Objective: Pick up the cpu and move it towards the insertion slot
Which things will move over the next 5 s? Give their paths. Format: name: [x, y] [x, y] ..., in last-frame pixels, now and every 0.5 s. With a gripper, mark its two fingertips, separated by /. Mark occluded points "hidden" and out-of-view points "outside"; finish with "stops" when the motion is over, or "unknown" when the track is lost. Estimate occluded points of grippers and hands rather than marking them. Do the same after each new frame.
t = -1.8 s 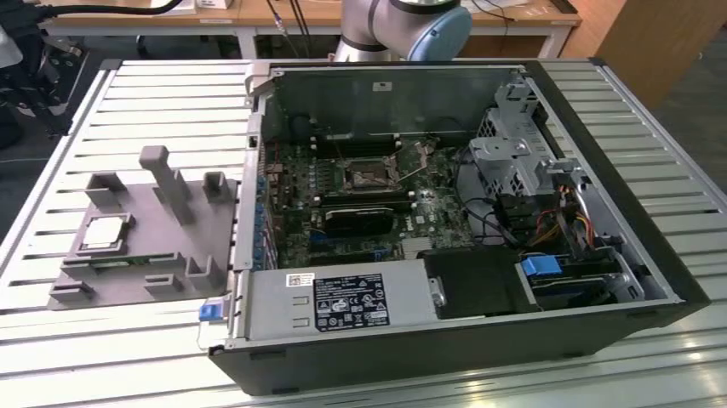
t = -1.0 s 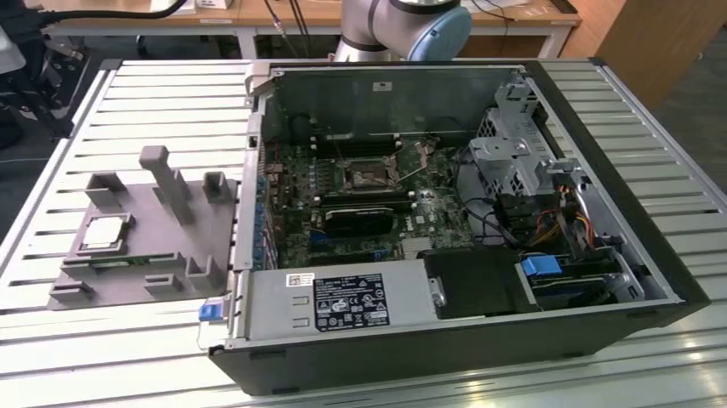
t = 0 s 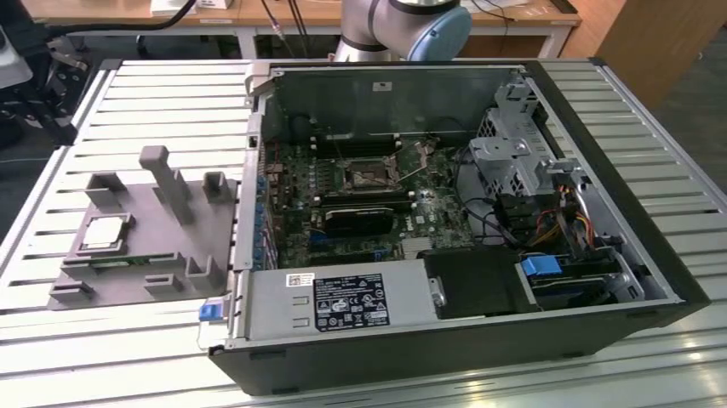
gripper: [70, 139]/[70, 139] [72, 144]/[72, 144] [74, 147]/[73, 147] [75, 150]/[75, 150] [77, 154]/[76, 154] [79, 159]/[79, 159] [82, 164]/[82, 164] [83, 167]/[83, 167] [84, 170]/[84, 170] [85, 173]/[85, 173] [86, 176]/[86, 176]

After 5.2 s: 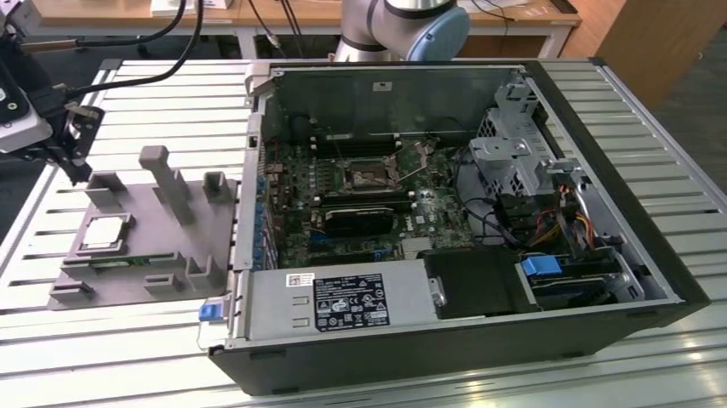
gripper: [85, 177]/[85, 177] [84, 179]/[83, 179] [81, 181]/[81, 181] [81, 185]/[81, 185] [83, 189]/[83, 189] [85, 193]/[84, 193] [87, 197]/[87, 197] [88, 200]/[88, 200] [88, 204]/[88, 204] [89, 208]/[89, 208] [92, 212]/[92, 212]

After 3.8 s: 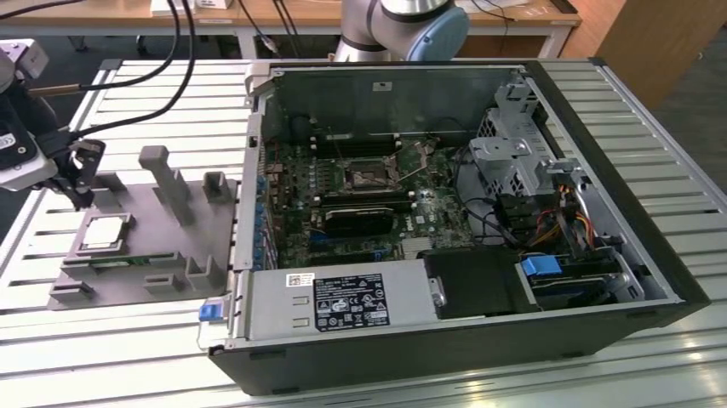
gripper: [88, 202]/[88, 202] [88, 206]/[88, 206] [91, 210]/[91, 210] [94, 215]/[93, 215] [96, 219]/[96, 219] [99, 223]/[99, 223] [101, 225]/[101, 225] [102, 228]/[102, 228] [102, 229]/[102, 229] [102, 229]/[102, 229] [110, 228]/[94, 230]

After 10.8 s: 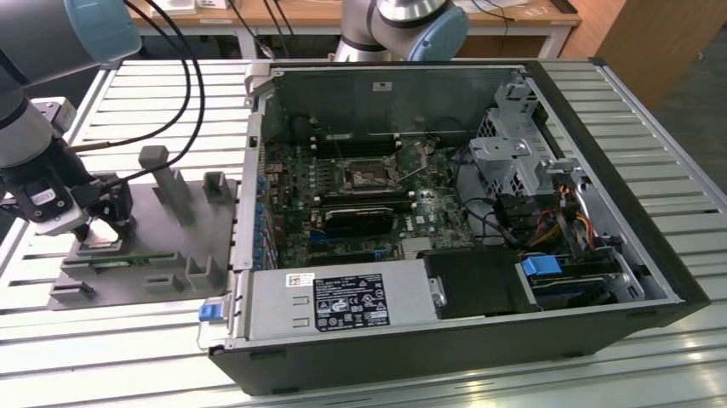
silver square CPU: [103, 231] [101, 229] [99, 226] [97, 224] [94, 221] [89, 216] [84, 211] [79, 206] [74, 201] [67, 193] [60, 185]
gripper: [125, 233]/[92, 236] [125, 233]/[92, 237] [123, 231]/[90, 235] [121, 228]/[87, 231] [117, 224]/[83, 228] [114, 219]/[79, 223] [110, 215]/[74, 218] [106, 209]/[70, 213] [101, 203]/[64, 207] [95, 197]/[58, 200] [89, 188]/[50, 192]

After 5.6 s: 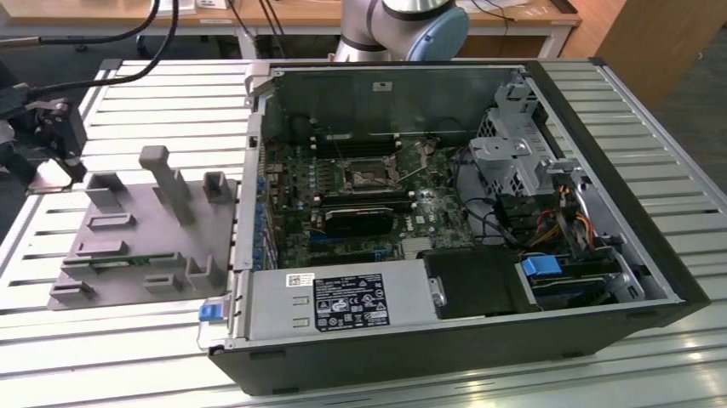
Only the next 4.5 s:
silver square CPU: [52, 176] [44, 167] [36, 158] [28, 149] [20, 140] [11, 129] [2, 117] [1, 108] hidden hidden
gripper: [80, 178]/[40, 182] [73, 169]/[32, 173] [66, 160]/[23, 164] [59, 151]/[15, 155] [51, 141]/[6, 145] [42, 130]/outside [33, 119]/outside [23, 107]/outside [14, 96]/outside [10, 91]/outside

